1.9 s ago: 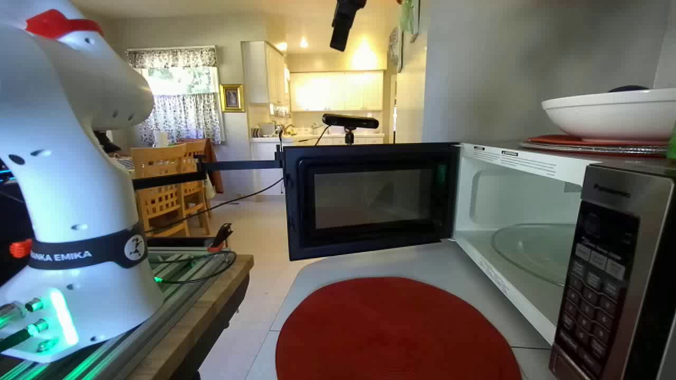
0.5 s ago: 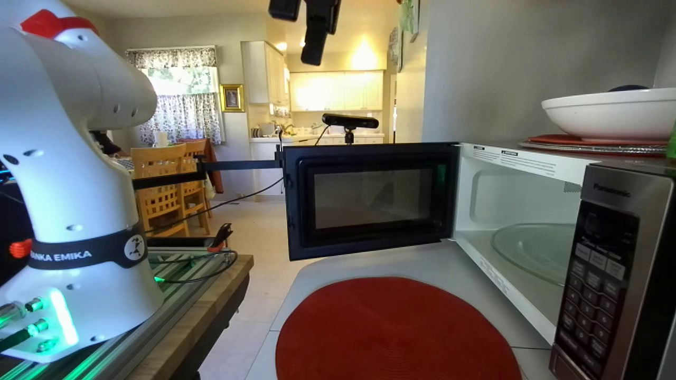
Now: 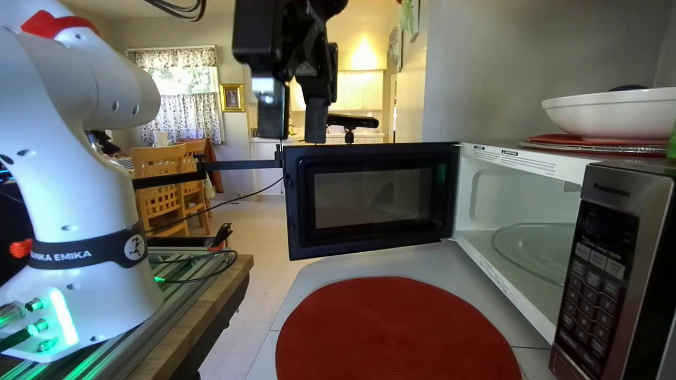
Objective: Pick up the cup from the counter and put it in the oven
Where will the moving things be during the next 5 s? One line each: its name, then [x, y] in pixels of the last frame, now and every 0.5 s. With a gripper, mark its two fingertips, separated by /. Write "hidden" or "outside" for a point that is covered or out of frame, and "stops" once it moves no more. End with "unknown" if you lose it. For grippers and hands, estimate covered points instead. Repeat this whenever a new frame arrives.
gripper: [275, 139]/[313, 144] [263, 222]/[310, 200] [215, 312]/[284, 256] outside/[295, 309] outside/[303, 315] outside/[329, 360] outside/[324, 378] outside outside outside outside

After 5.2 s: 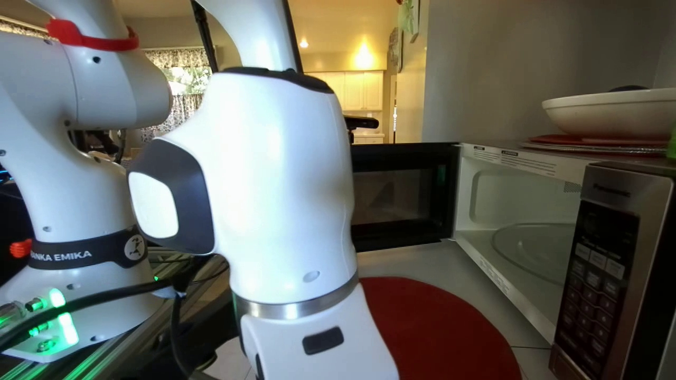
small purple cup: hidden hidden hidden hidden [408, 343] [442, 296] [452, 267] [456, 246] stops
gripper: outside outside outside outside outside/[401, 342] [455, 315]/[441, 288] [468, 281]/[449, 261] [474, 251]/[453, 237] stops

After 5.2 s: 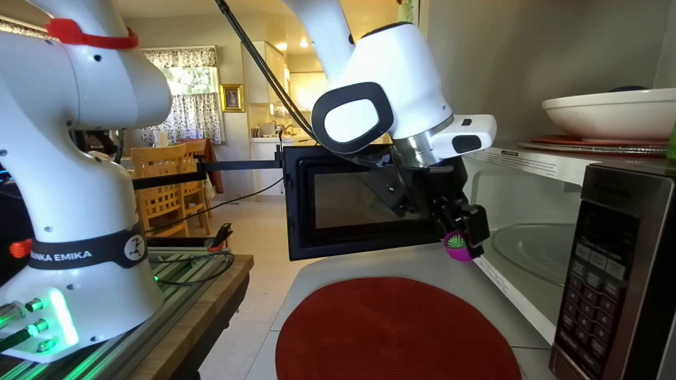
small purple cup: [461, 246] [471, 249] [486, 243] [503, 248] [507, 249] [510, 250] [513, 251] [516, 250] [520, 251] stops
gripper: [477, 256]/[456, 240] [488, 259]/[466, 244] [504, 251]/[481, 238] [522, 255]/[497, 243] [525, 257]/[499, 245] [530, 257]/[504, 245] [530, 258]/[505, 246] [536, 256]/[511, 244] [542, 258]/[517, 246] stops

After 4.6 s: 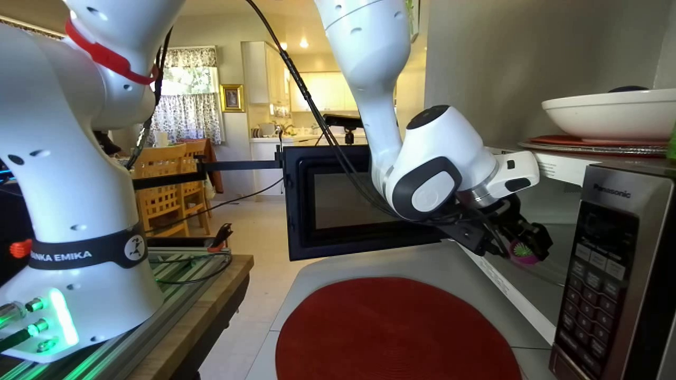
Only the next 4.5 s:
small purple cup: [524, 251] [528, 252] [538, 254] stops
gripper: [544, 257]/[518, 245] [545, 257]/[519, 245] [550, 263]/[510, 245] [553, 258]/[512, 242] [547, 223]/[508, 215] [512, 223]/[478, 216] [491, 215]/[460, 207] [461, 188]/[432, 180] [431, 175]/[407, 166] [429, 176]/[405, 167]

